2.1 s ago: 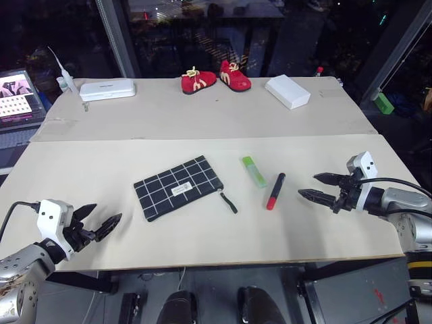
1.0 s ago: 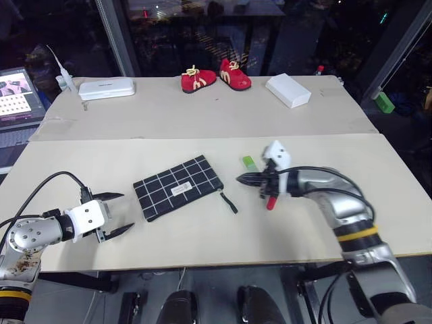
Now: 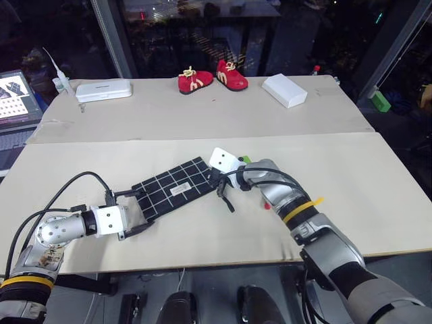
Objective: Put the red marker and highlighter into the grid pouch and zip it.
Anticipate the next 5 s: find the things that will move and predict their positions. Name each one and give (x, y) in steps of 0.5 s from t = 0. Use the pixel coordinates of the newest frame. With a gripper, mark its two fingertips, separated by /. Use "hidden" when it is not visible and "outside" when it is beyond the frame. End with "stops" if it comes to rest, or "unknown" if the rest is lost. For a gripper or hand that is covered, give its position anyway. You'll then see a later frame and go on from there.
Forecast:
black grid pouch: (177, 189) (180, 188) (180, 187) (179, 182) (185, 173) (188, 171) (189, 170) (187, 167) (189, 168) (193, 169) (195, 168)
left gripper: (142, 192)/(155, 222) (160, 189)/(164, 216) (168, 200)/(171, 209) (169, 197)/(170, 200) (176, 186)/(178, 189) (180, 182)/(182, 185) (181, 180)/(183, 184) (180, 177)/(182, 180) (181, 177)/(183, 180) (185, 174)/(187, 178) (186, 175)/(189, 179)
right gripper: (207, 178)/(205, 180) (209, 178)/(207, 180) (211, 176)/(208, 179) (214, 167)/(207, 176) (231, 156)/(221, 165) (231, 161)/(221, 170) (225, 162)/(217, 170) (218, 161)/(216, 164) (207, 166)/(205, 168) (183, 189)/(181, 191) (210, 176)/(202, 184)

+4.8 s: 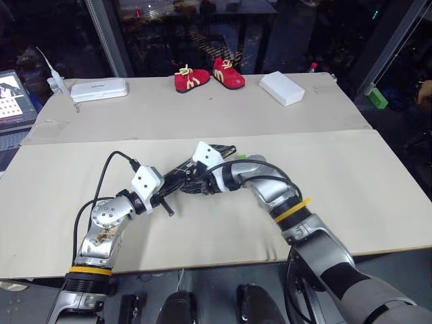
red and black marker: hidden (276, 191) (276, 191) (274, 191) (274, 189) (276, 186) (268, 161) (244, 160) (240, 164) (217, 171) (208, 167)
left gripper: (187, 173)/(189, 177) (186, 179)/(188, 182) (187, 180)/(189, 183) (188, 180)/(190, 183) (188, 179)/(190, 183) (188, 179)/(190, 182) (188, 179)/(190, 182) (190, 180)/(192, 183) stops
right gripper: (186, 181)/(180, 190) (260, 166)/(247, 174) (285, 175)/(270, 182) (279, 184)/(265, 190) (277, 186)/(267, 189) (279, 187)/(274, 190) (270, 159)/(266, 165) (244, 156)/(243, 163) (239, 160)/(240, 167) (208, 171)/(209, 178) (213, 156)/(214, 180)

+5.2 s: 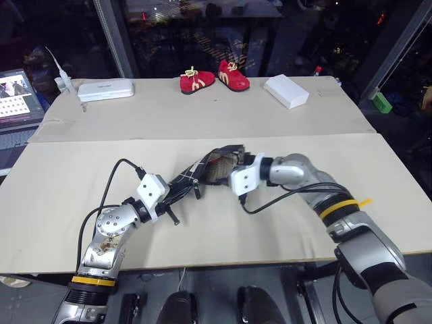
green highlighter: hidden hidden (254, 171) (260, 166) (258, 161) (239, 165) (213, 173) hidden (203, 171) stops
right gripper: (215, 150)/(215, 181) (240, 154)/(233, 176) (257, 167)/(242, 177) (264, 165)/(255, 170) (261, 158)/(256, 168) (240, 159)/(238, 172) (211, 166)/(213, 180) (196, 169)/(200, 188) (249, 148)/(244, 171) (236, 164)/(231, 181) (210, 179)/(205, 190)

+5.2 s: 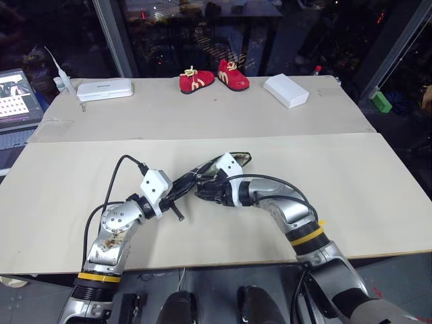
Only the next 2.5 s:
black grid pouch: (208, 171) (210, 172) (212, 173) (214, 174) (224, 182) (229, 192)
left gripper: (194, 178)/(196, 181) (196, 180)/(198, 183) (197, 183)/(199, 186) (198, 186)/(200, 189) (208, 191)/(209, 195) (213, 190)/(214, 209)
right gripper: (199, 185)/(194, 194) (219, 183)/(216, 187) (244, 178)/(239, 184) (269, 173)/(261, 182) (292, 185)/(285, 199) (299, 195)/(292, 210)

